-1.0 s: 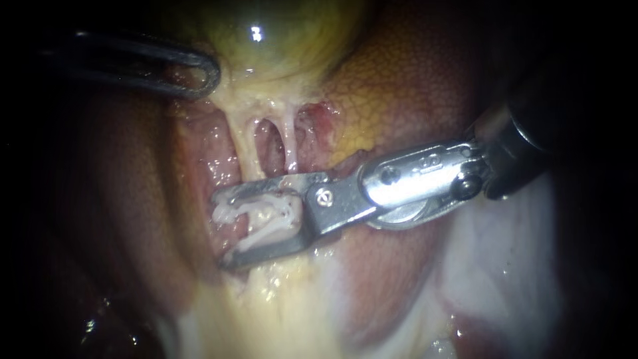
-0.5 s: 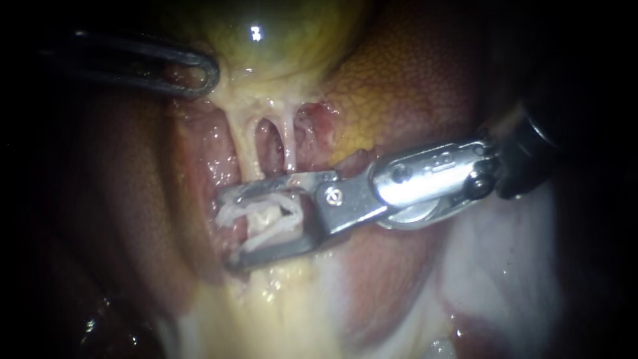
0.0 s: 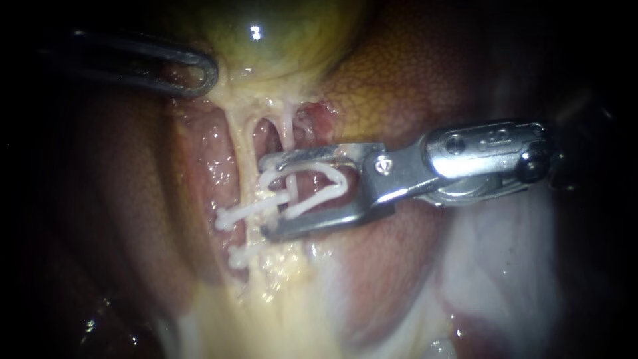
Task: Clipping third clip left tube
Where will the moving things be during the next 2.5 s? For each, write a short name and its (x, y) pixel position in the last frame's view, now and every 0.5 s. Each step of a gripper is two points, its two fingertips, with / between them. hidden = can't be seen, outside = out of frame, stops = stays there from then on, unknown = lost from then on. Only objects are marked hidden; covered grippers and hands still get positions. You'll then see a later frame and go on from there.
white surgical clip: (305, 185) (307, 179) (288, 166) (268, 152) (249, 138) (242, 132)
right gripper: (260, 165)/(265, 233) (268, 161)/(271, 219) (246, 148)/(252, 203) (224, 135)/(233, 186) (201, 122)/(213, 170) (190, 128)/(194, 151)

